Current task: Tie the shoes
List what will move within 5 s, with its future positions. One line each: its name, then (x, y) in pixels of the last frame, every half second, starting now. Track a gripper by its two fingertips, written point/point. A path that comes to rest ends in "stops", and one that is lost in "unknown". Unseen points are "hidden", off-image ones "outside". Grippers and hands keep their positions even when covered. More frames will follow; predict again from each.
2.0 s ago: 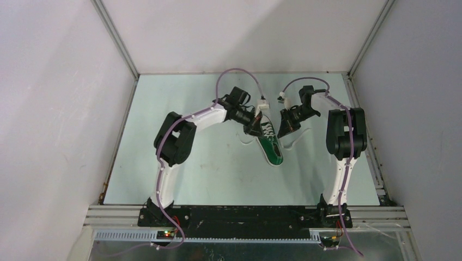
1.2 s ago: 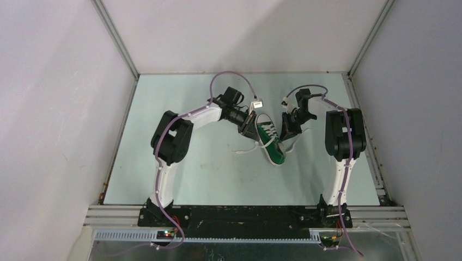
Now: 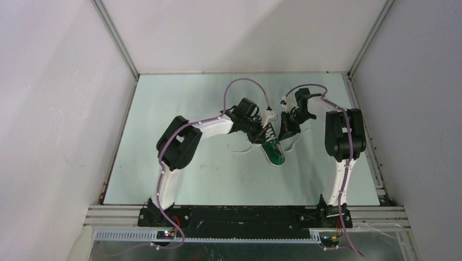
robot's left gripper: (265, 143)/(265, 143) (250, 139)/(250, 139) (239, 139)/(243, 144) (214, 133)/(220, 135) (212, 133)/(218, 136) (214, 129)/(219, 133) (211, 141)/(216, 145) (204, 134)/(210, 138) (204, 132)/(210, 136) (220, 138)/(223, 145) (248, 129)/(251, 137)
robot's right gripper: (279, 140)/(279, 140) (279, 139)/(279, 139) (282, 129)/(287, 127) (256, 144)/(257, 138) (283, 142)/(285, 137) (278, 160)/(278, 157) (265, 141)/(265, 135) (248, 149)/(246, 144) (251, 151)/(250, 147) (250, 141)/(250, 141) (256, 137)/(256, 137)

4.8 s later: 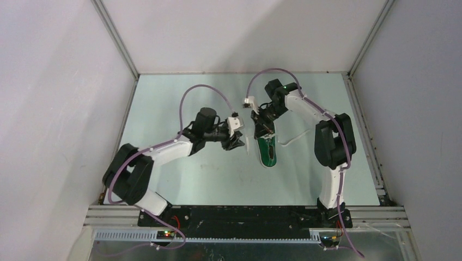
robot's left gripper: (242, 135)/(244, 143) (253, 125)/(254, 134) (251, 137)/(251, 137) (255, 141)/(255, 141) (258, 136)/(258, 136) (256, 139)/(256, 139) (259, 135)/(259, 135) (257, 131)/(259, 135) (261, 126)/(265, 133) (257, 124)/(264, 132) (258, 122)/(266, 132)
robot's right gripper: (255, 138)/(255, 138) (256, 137)/(256, 137) (256, 138)/(256, 138) (263, 133)/(264, 128) (257, 135)/(257, 131) (257, 134)/(257, 132) (257, 135)/(257, 134) (260, 132)/(260, 132) (261, 126)/(261, 126) stops

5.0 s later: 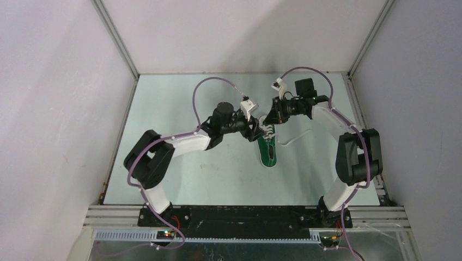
robot's left gripper: (258, 122)/(266, 132) (264, 126)/(268, 132) (262, 123)/(268, 131) (270, 124)/(273, 131) (269, 131)/(270, 134) (268, 134)/(270, 136) (267, 135)/(268, 137) (268, 134)/(269, 135) (269, 133)/(269, 133) (269, 134)/(269, 134) (267, 138)/(267, 138)
robot's right gripper: (263, 123)/(263, 123) (266, 121)/(266, 121) (268, 121)/(268, 121) (268, 121)/(268, 121) (269, 120)/(269, 120) (269, 120)/(269, 120) (270, 120)/(270, 120) (270, 120)/(270, 120) (270, 120)/(270, 120) (299, 123)/(304, 124) (305, 131)/(311, 133)

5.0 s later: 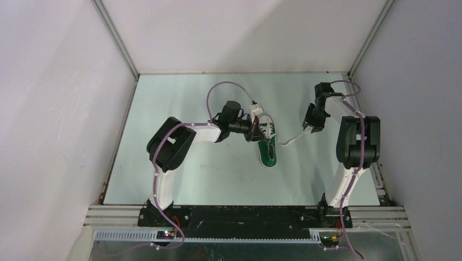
robot's right gripper: (305, 129)/(311, 132) (304, 127)/(304, 127) (278, 100)/(278, 100) (261, 113)/(261, 113) (263, 137)/(263, 137) (274, 164)/(274, 164) (283, 149)/(284, 145) (268, 142)/(270, 138) (269, 145)/(269, 145) (266, 153)/(266, 153) (273, 153)/(273, 153)

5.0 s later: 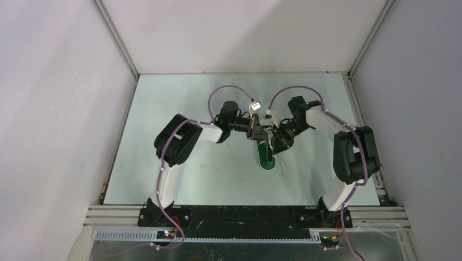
robot's right gripper: (273, 153)/(273, 153) (275, 141)/(277, 138) (269, 138)/(269, 137) stops

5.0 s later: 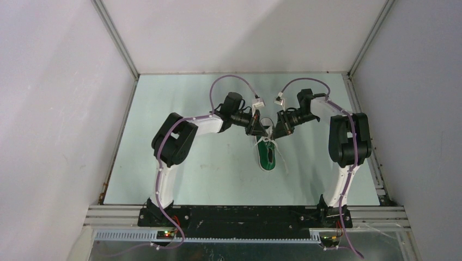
robot's right gripper: (270, 138)/(270, 138) (271, 139)/(271, 139) (276, 127)/(276, 127) (268, 131)/(269, 131) (270, 133)/(270, 133) (268, 131)/(268, 131) (267, 134)/(267, 133) (267, 136)/(267, 135) stops

